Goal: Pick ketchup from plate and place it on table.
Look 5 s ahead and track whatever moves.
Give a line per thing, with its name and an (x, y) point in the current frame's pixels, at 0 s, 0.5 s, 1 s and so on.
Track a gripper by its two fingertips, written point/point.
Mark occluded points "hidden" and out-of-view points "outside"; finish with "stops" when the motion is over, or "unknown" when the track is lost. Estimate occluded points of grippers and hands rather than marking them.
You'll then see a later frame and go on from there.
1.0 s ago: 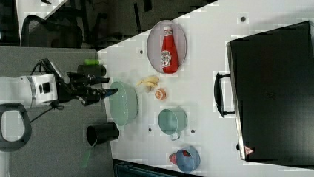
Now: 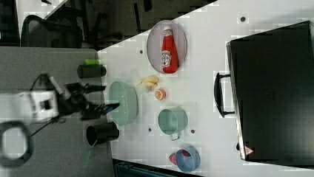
red ketchup bottle: (169, 51) (169, 51) (169, 51) (169, 51) (169, 51) (170, 51) (168, 50) (143, 51) (116, 52) (141, 75) (166, 97)
black two-finger gripper: (105, 88)/(119, 105) (136, 78)/(149, 91) (152, 72)/(165, 78) (157, 60)/(170, 63) (161, 55)/(174, 57) (164, 53)/(177, 54) (164, 50)/(177, 51) (137, 54)/(154, 53) (108, 58)/(129, 56) (134, 79)/(153, 79) (161, 99)/(177, 101)

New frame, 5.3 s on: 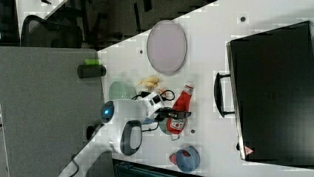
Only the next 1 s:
red ketchup bottle: (181, 110) (193, 106) (200, 104)
black two-finger gripper: (175, 111)/(191, 114) (172, 105)/(188, 111) (171, 102)/(187, 110)

